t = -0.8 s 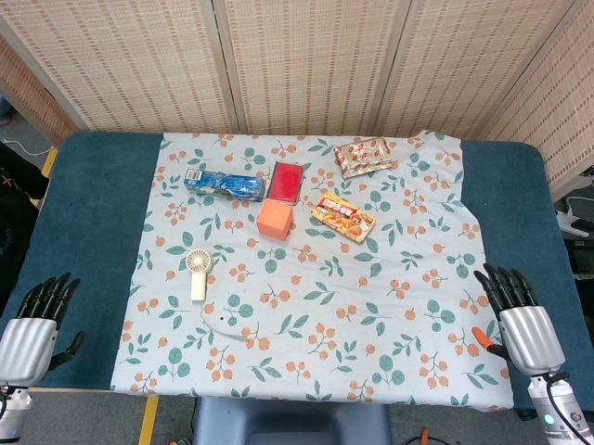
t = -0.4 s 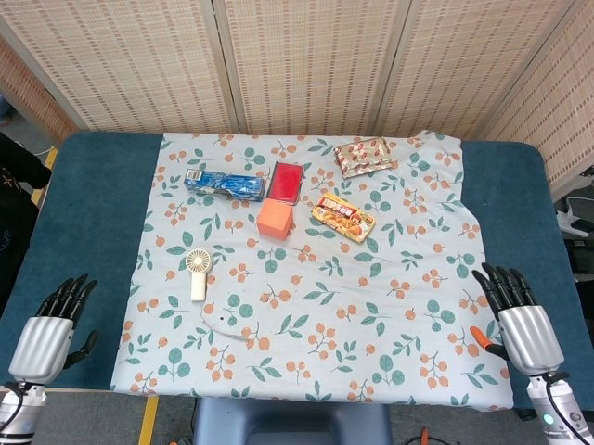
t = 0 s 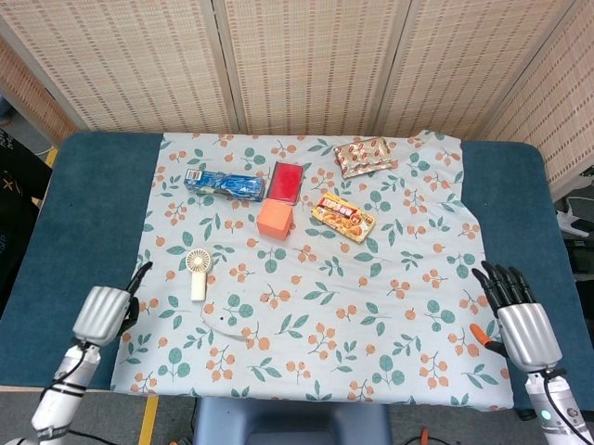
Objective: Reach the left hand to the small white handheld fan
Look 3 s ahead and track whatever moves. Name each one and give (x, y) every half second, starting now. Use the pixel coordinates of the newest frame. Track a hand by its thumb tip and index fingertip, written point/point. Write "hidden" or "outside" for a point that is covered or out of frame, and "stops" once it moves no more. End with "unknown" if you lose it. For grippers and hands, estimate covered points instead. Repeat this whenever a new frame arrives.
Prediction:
left robot hand: (135, 301)/(150, 263) (174, 298)/(192, 266) (187, 303)/(205, 273) (184, 308)/(202, 279) (182, 305)/(200, 276) stops

